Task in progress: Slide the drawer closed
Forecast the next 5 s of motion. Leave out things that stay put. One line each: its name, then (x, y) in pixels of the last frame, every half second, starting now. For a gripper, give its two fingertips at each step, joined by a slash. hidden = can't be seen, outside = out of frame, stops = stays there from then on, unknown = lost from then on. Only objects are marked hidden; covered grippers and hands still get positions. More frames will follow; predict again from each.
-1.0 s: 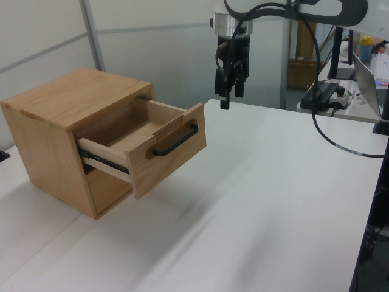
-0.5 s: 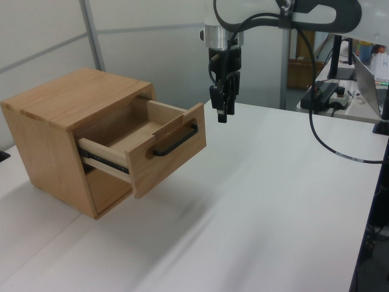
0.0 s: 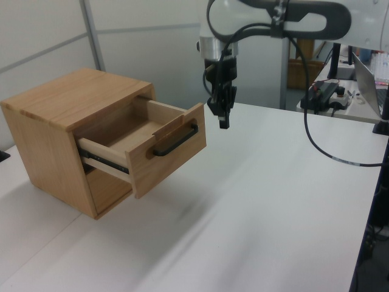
wooden drawer with black handle: (141, 139) (141, 139) (141, 139) (126, 133) (115, 129) (103, 125) (97, 122) stops
gripper: (226, 127)/(225, 127) (214, 143)/(214, 143) (198, 149)/(198, 149) (176, 146)/(176, 146) (159, 142)/(159, 142) (145, 138)/(145, 138) (135, 132)/(135, 133) (131, 131)/(131, 131) (153, 135)/(153, 135) (185, 132)/(185, 132) (210, 126)/(210, 126)

